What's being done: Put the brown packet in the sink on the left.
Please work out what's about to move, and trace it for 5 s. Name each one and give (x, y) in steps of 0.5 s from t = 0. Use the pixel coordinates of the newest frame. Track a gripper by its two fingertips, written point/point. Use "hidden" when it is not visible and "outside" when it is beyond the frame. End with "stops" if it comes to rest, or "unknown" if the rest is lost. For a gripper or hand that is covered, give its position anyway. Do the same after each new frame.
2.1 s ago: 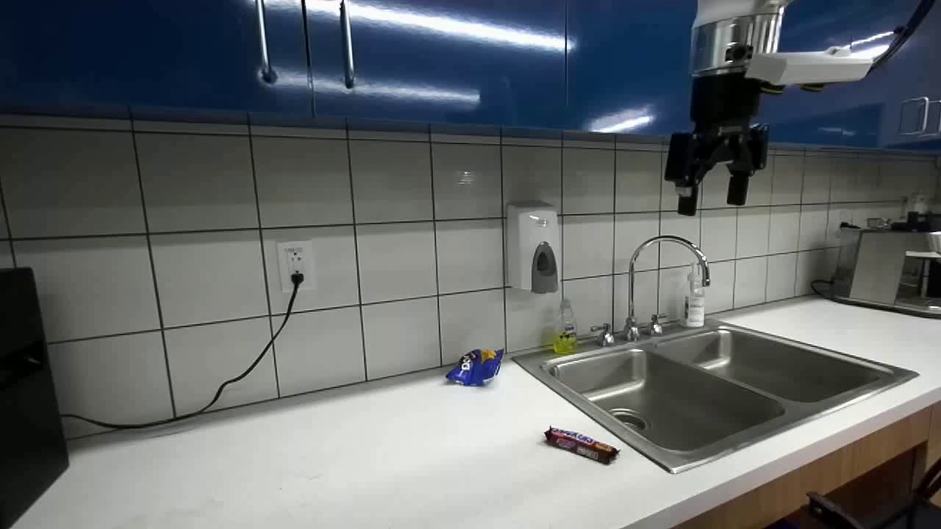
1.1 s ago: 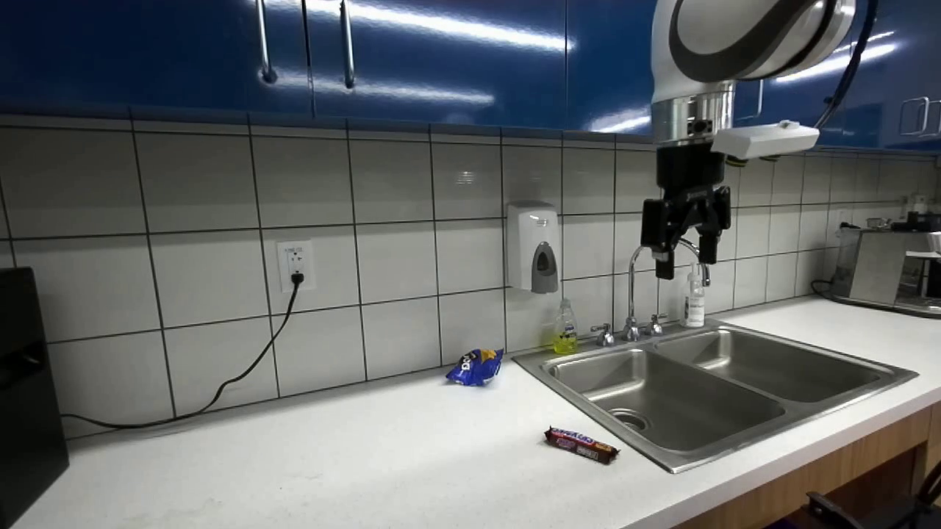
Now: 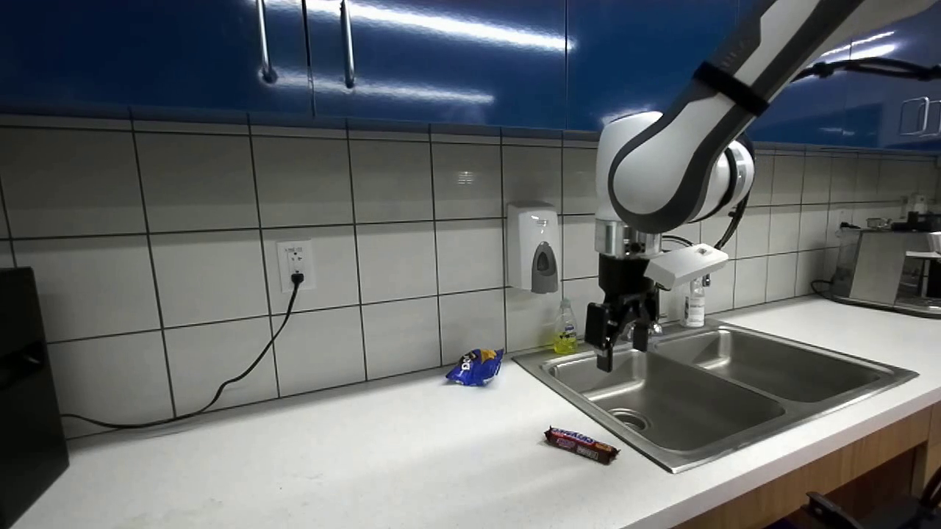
gripper: (636, 349)/(606, 369) (613, 374)/(586, 394) (598, 388)/(572, 409) (594, 408)/(568, 427) (585, 424)/(561, 442) (584, 429)/(563, 448) (584, 431)/(565, 450) (584, 430)/(566, 449) (584, 432)/(566, 451) (582, 439)/(569, 454) (578, 447)/(574, 451)

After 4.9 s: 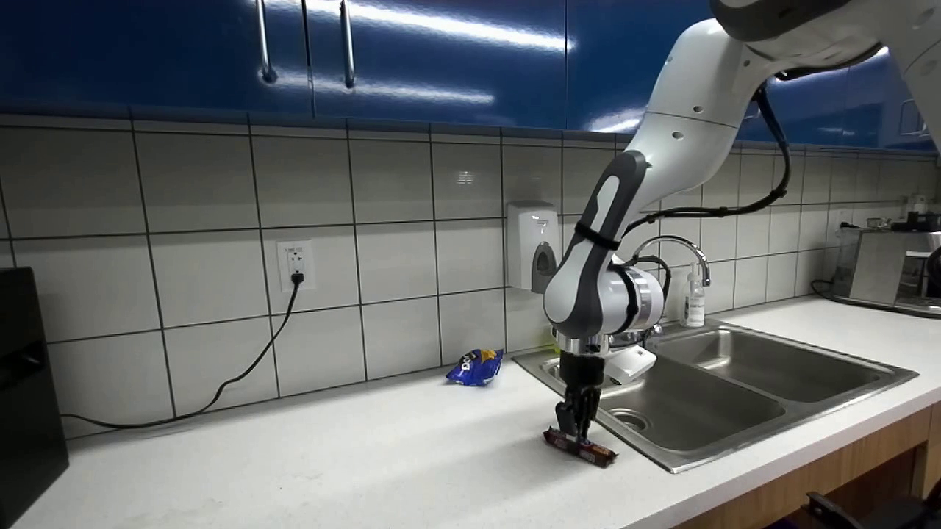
brown candy bar packet: (579, 447) (580, 442) (576, 422) (573, 399) (596, 382) (633, 370) (662, 362) (676, 378) (681, 410) (683, 427) (684, 441)
gripper: (579, 446)/(573, 452) (580, 443)/(576, 447) (575, 422)/(571, 426) (571, 399)/(567, 402) (594, 383)/(590, 386) (634, 372)/(629, 374) (665, 363)/(659, 365) (677, 378)/(672, 380) (683, 411)/(677, 413) (687, 433)/(681, 436) (687, 441)/(681, 443)

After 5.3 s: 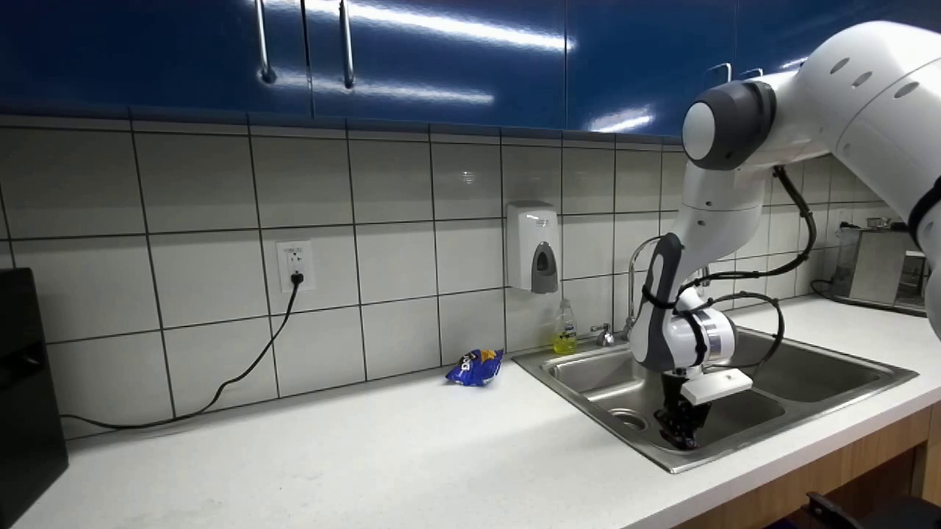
gripper: (689, 446)/(683, 449) (689, 451)/(683, 454) (692, 453)/(683, 457) (696, 438)/(670, 449) (685, 413)/(655, 425) (677, 389)/(647, 400) (682, 374)/(650, 387) (686, 353)/(652, 366) (703, 333)/(667, 348) (727, 320)/(688, 337) (747, 307)/(706, 324)

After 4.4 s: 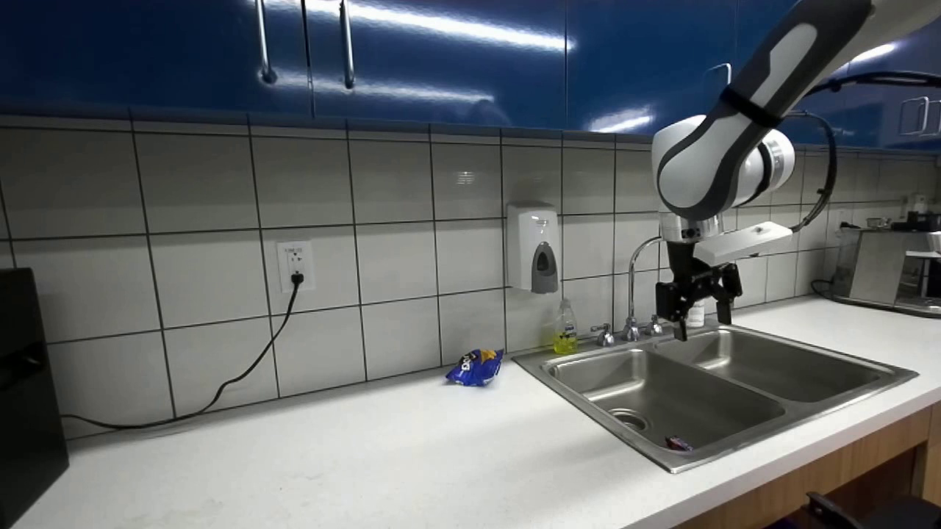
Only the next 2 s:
gripper: (721, 323)/(683, 339) (744, 309)/(703, 326) stops

